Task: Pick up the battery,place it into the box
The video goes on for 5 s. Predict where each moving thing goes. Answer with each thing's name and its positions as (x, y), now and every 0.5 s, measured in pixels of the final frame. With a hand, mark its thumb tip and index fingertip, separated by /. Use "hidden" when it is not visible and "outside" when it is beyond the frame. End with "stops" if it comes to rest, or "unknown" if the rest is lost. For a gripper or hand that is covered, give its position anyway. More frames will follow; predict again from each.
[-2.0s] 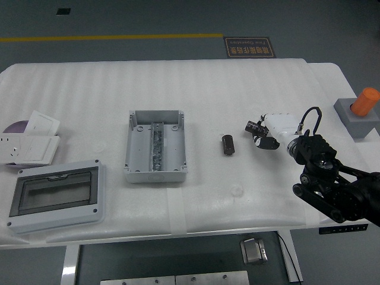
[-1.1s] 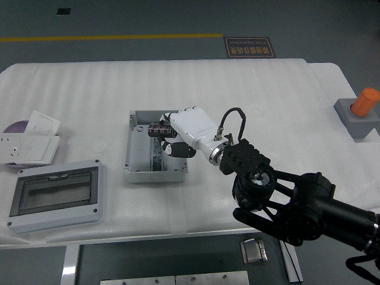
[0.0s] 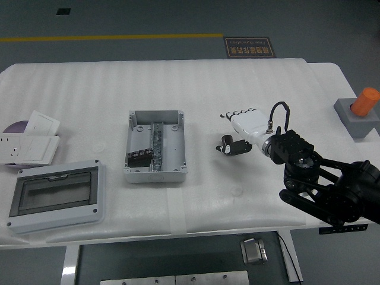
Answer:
white five-fingered robot hand: (217, 148)/(221, 116) (227, 159)/(230, 127) (232, 152)/(234, 134) (233, 147)/(233, 135) (235, 147)/(235, 138) (233, 154)/(229, 125) (224, 156)/(216, 128) (226, 154)/(218, 126) (224, 148)/(219, 130) (221, 148)/(216, 131) (220, 151)/(215, 133)

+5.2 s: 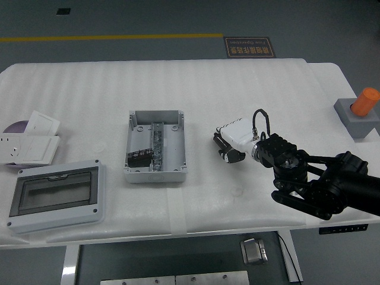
black cylindrical battery: (223, 142) (222, 144) (222, 145) (221, 145) (219, 147) (216, 144) (201, 129) (174, 125) (171, 145) (171, 155) (170, 155)
white five-fingered robot hand: (220, 151)/(215, 134) (219, 153)/(214, 136) (219, 152)/(215, 136) (217, 149)/(214, 134) (216, 152)/(212, 138) (213, 150)/(209, 136) (197, 136)/(194, 120) (169, 132)/(167, 115) (163, 148)/(162, 117) (199, 124)/(208, 86) (252, 100)/(272, 68)

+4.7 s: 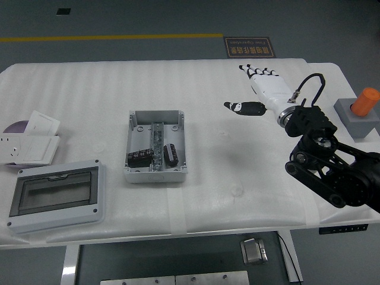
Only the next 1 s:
white five-fingered robot hand: (224, 104)/(240, 67) (270, 98)/(293, 68) (293, 96)/(320, 70)

